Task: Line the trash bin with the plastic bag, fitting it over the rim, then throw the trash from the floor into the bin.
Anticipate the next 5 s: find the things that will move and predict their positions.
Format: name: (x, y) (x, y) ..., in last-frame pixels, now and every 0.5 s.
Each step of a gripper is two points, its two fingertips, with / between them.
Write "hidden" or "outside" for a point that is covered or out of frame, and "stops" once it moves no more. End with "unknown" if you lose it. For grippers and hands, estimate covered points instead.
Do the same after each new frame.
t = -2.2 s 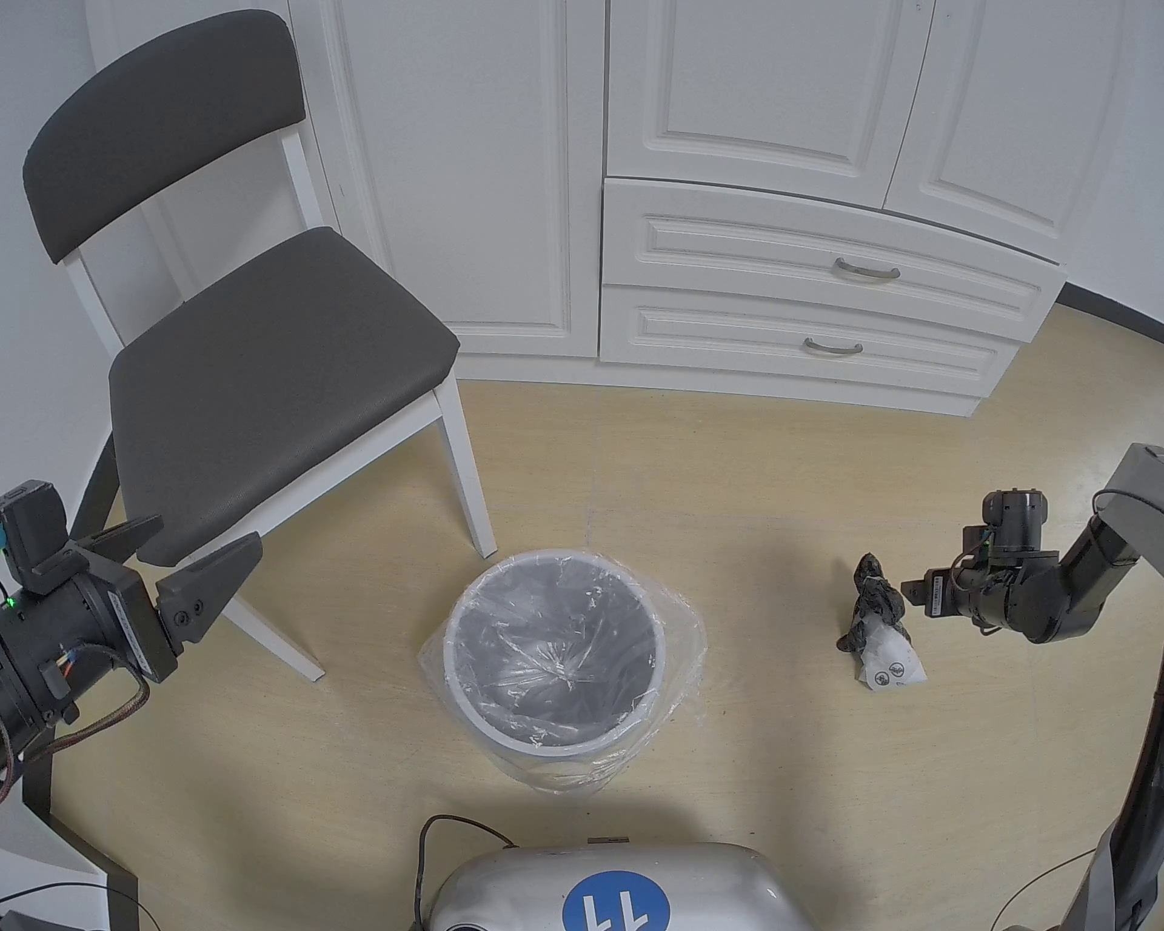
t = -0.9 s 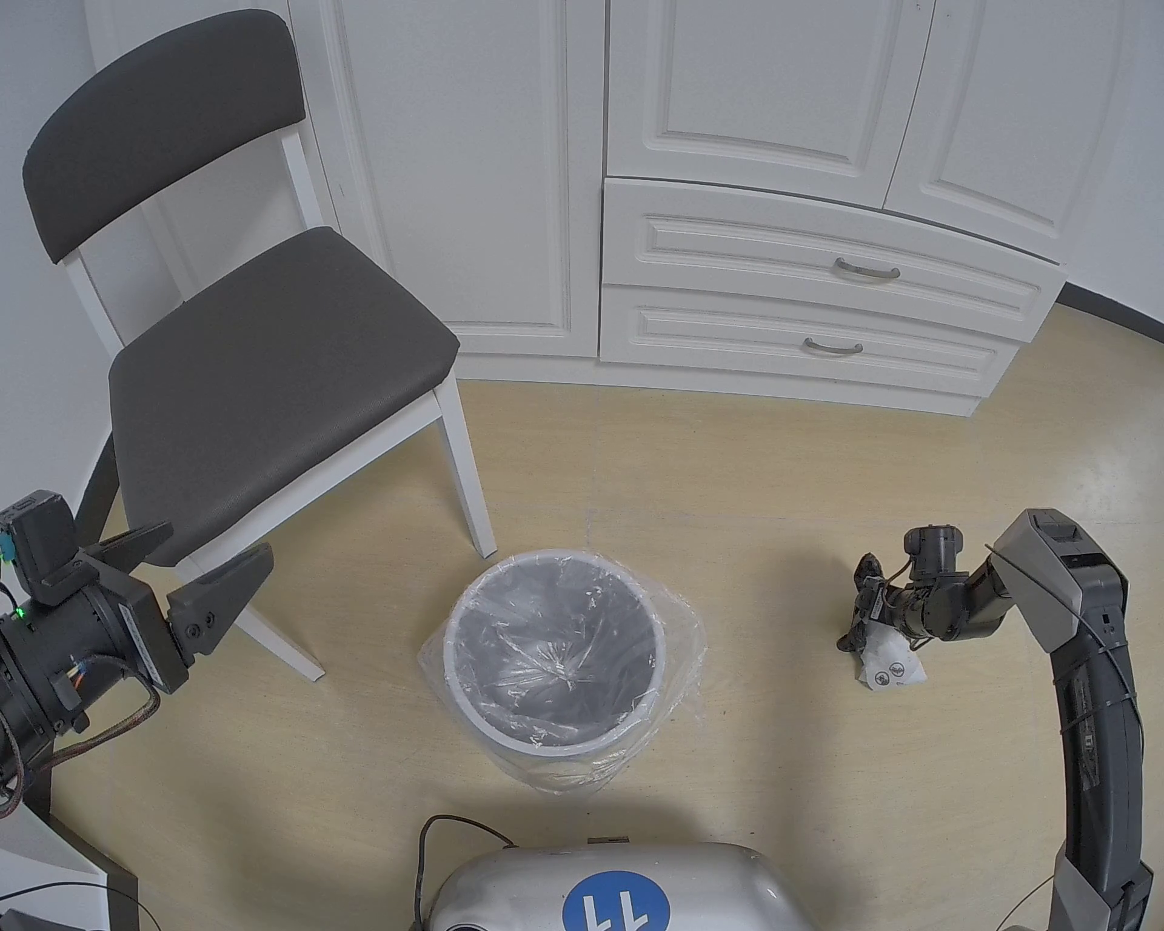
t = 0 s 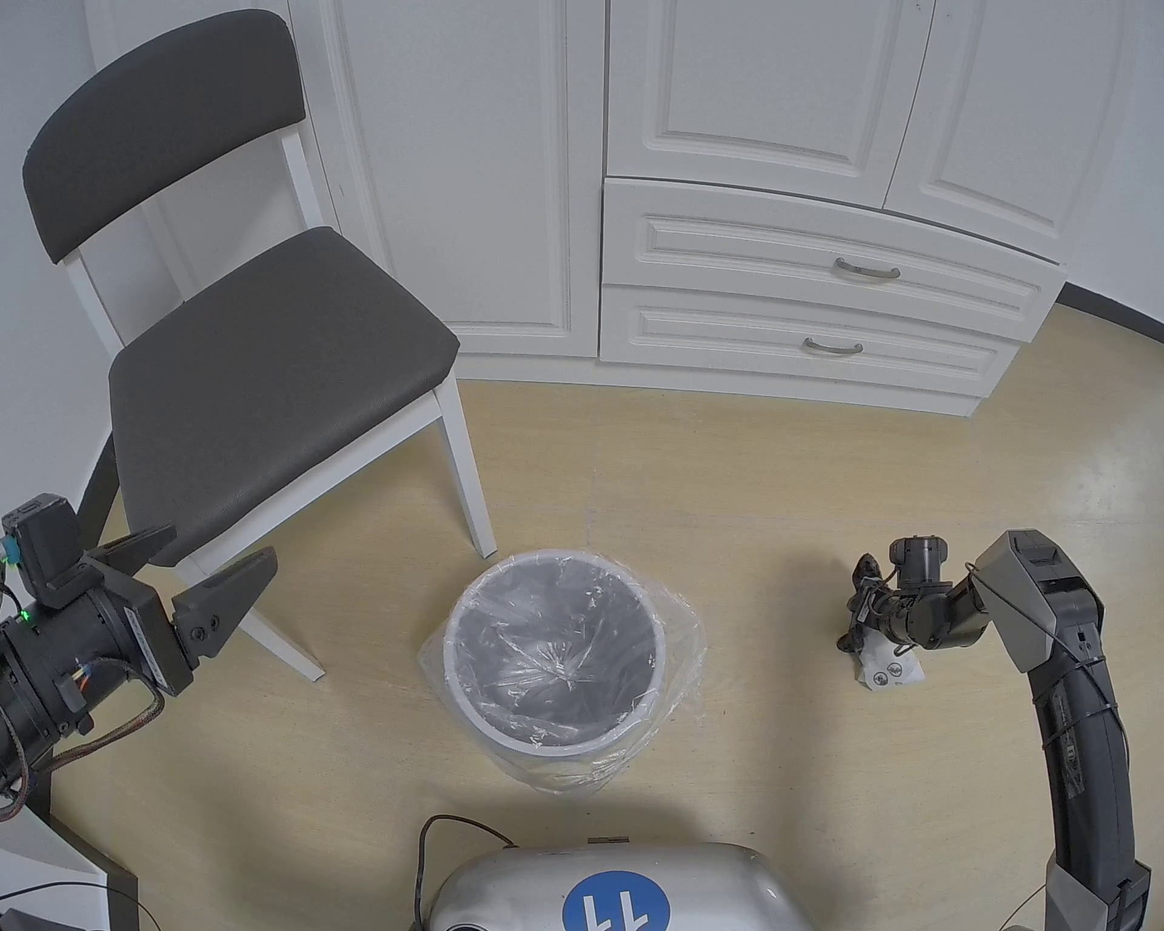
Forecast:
crumpled black and white plastic trash: (880, 626) (868, 631) (874, 620) (881, 609) (949, 520) (961, 469) (860, 473) (689, 511) (558, 548) (533, 604) (547, 627)
robot's left gripper: (173, 530)/(269, 554) (173, 533)/(269, 559) (171, 543)/(269, 581) (166, 532)/(264, 569) (162, 538)/(264, 591) (146, 520)/(250, 585) (121, 501)/(223, 570) (111, 471)/(213, 537) (99, 440)/(199, 499) stops
robot's right gripper: (854, 605)/(900, 624) (874, 620)/(876, 621) (850, 606)/(852, 607) (870, 604)/(872, 604) (968, 524)/(972, 522) (991, 467)/(994, 465) (883, 471)/(887, 467) (722, 515)/(727, 513) (567, 545)/(572, 544) (550, 612)/(554, 611) (567, 631)/(571, 631)

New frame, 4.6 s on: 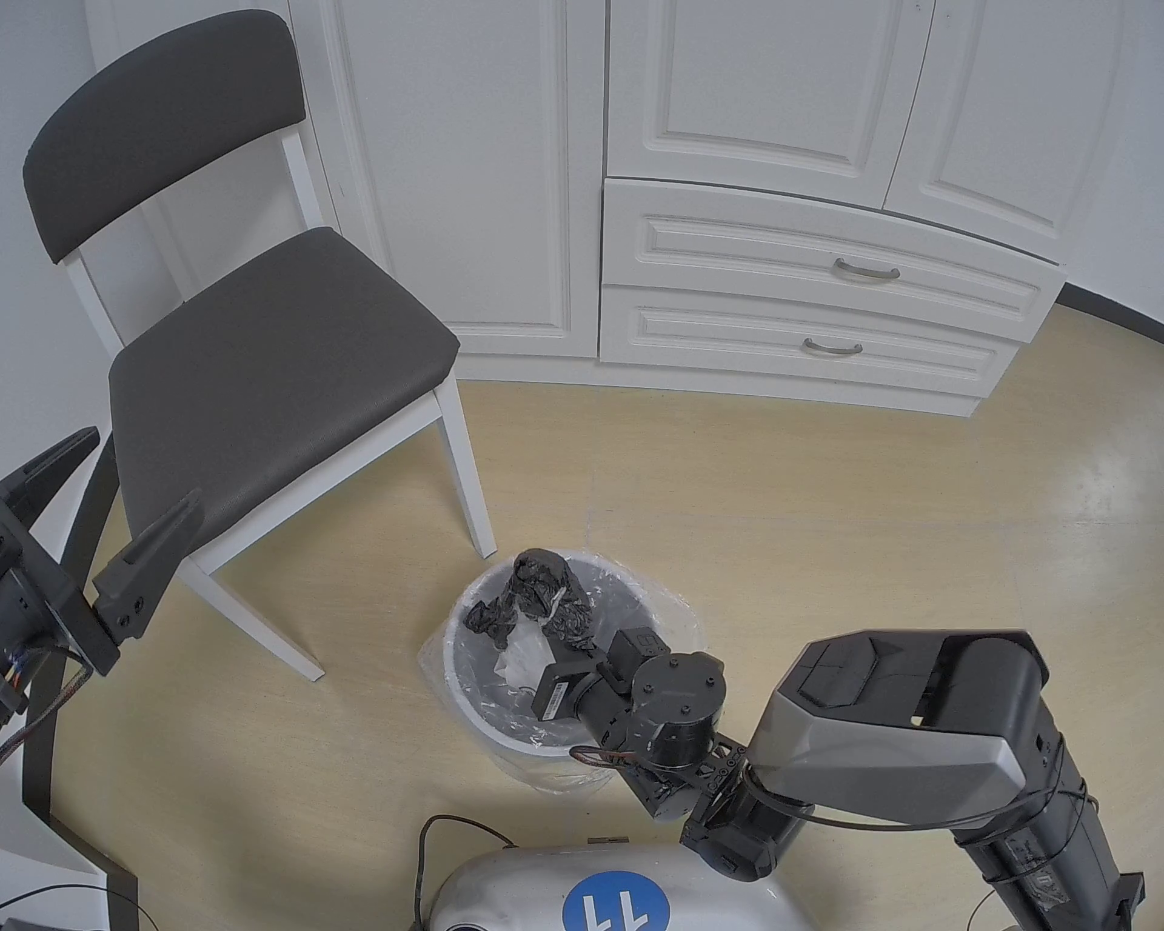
crumpled black and white plastic trash: (533, 616) (551, 629) (551, 636) (541, 596) (549, 577) (567, 596) (572, 607) (553, 631) (544, 642) (560, 632) (565, 635)
robot's left gripper: (94, 436)/(194, 495) (98, 439)/(198, 499) (100, 442)/(201, 503) (115, 455)/(218, 519) (129, 465)/(233, 531) stops
robot's right gripper: (552, 623)/(556, 623) (569, 637)/(574, 636) (569, 643)/(573, 643) (555, 608)/(559, 608) (566, 583)/(570, 582) (585, 630)/(589, 629) (592, 593)/(596, 593) (560, 645)/(564, 644) (557, 643)/(562, 642) (577, 636)/(581, 635) (544, 652)/(606, 637)

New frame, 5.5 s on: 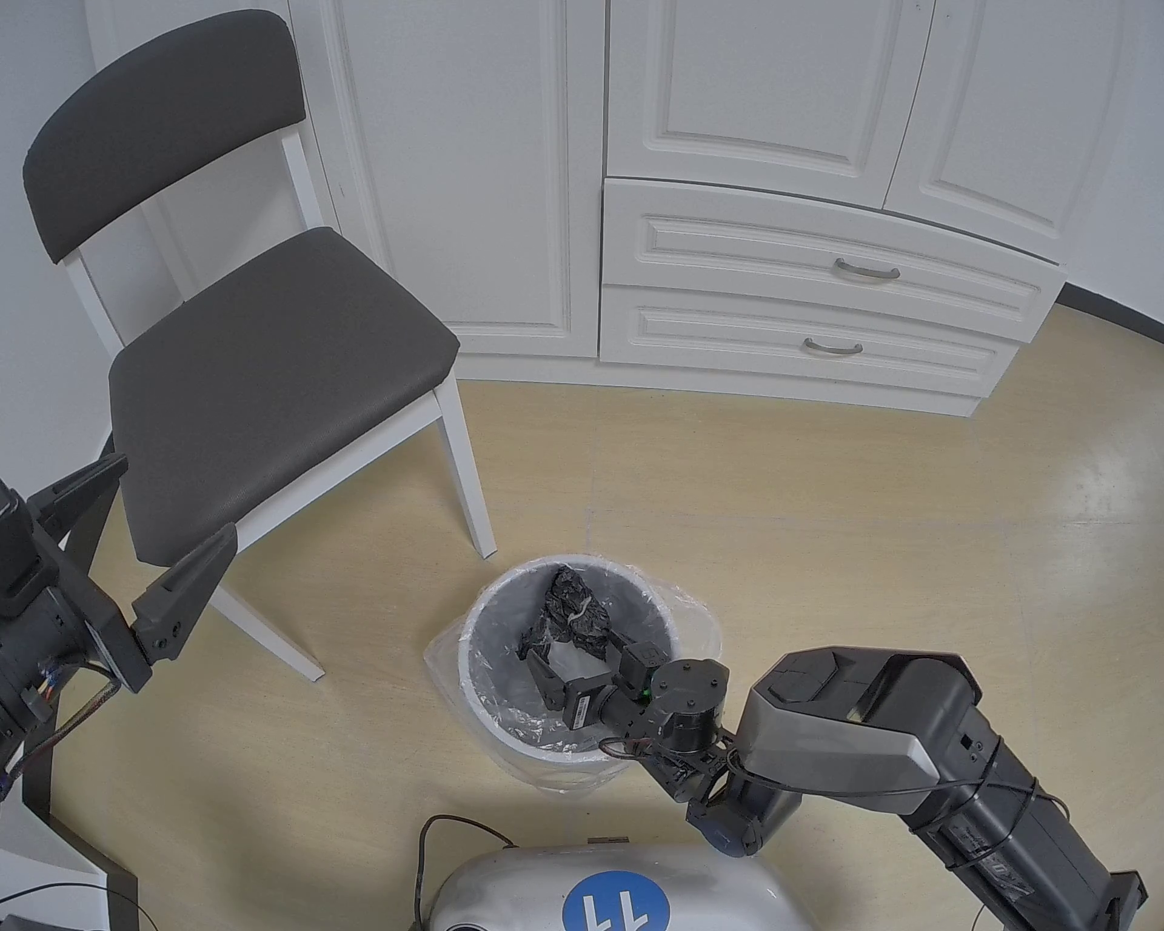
robot's left gripper: (123, 462)/(228, 529) (122, 460)/(226, 527) (122, 461)/(226, 527) (131, 476)/(235, 545) (182, 572)/(285, 641) (156, 617)/(256, 675) (99, 555)/(189, 575) (65, 434)/(154, 438) outside/(65, 392) outside outside
robot's right gripper: (533, 654)/(611, 635) (511, 624)/(601, 598) (543, 585)/(646, 558) (626, 613)/(733, 578) (804, 571)/(905, 526) (920, 563)/(1013, 523) (976, 427)/(1052, 459) (967, 448)/(1049, 452) (1042, 460)/(1115, 454) outside outside

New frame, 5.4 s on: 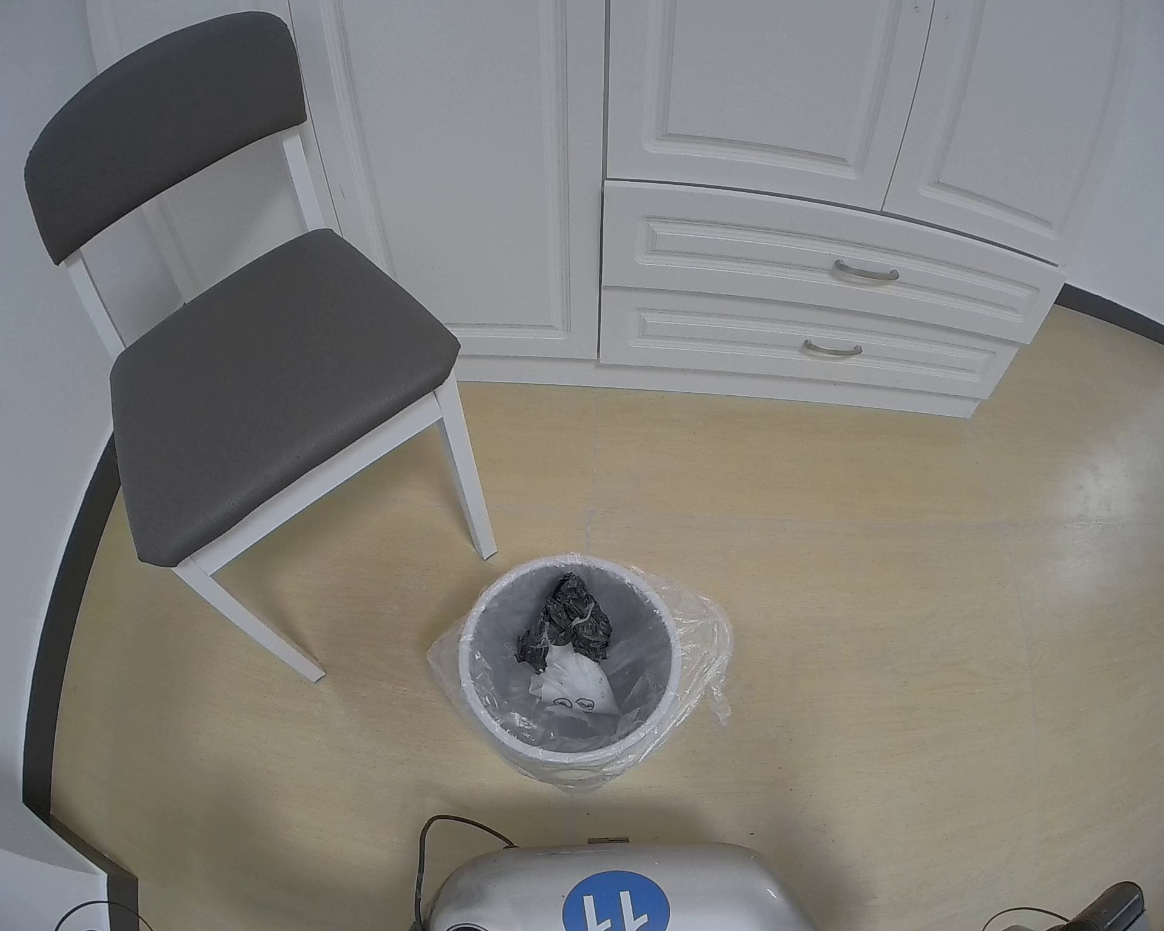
robot's left gripper: outside outside outside outside outside outside/(74, 774) (39, 770)/(116, 807) (42, 770)/(121, 811) (50, 780)/(132, 820) stops
robot's right gripper: outside outside outside outside outside outside outside outside (1122, 753)/outside (1098, 777)/(1160, 735) (1080, 797)/(1145, 750)

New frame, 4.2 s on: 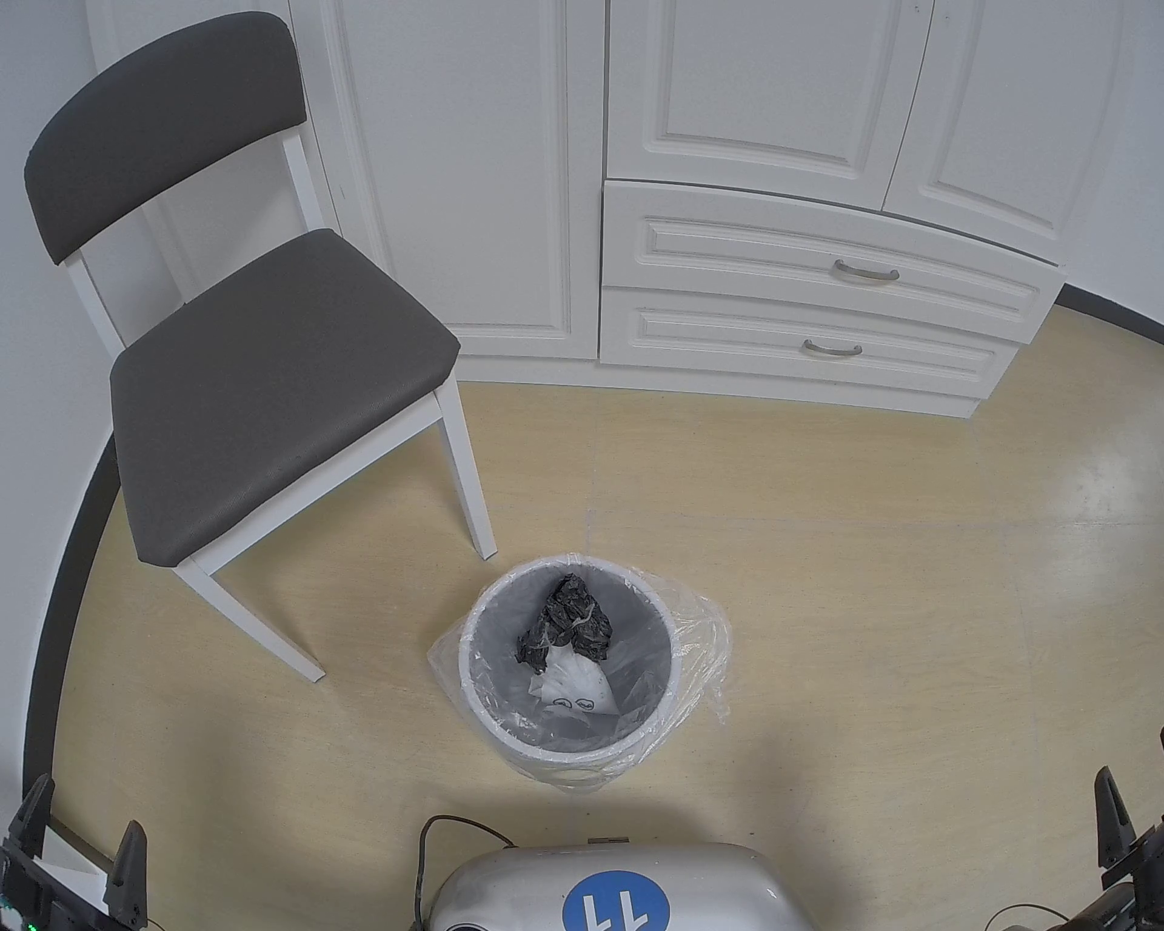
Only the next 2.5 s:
robot's right gripper: (1105, 770)/outside (1082, 794)/(1146, 749) stops

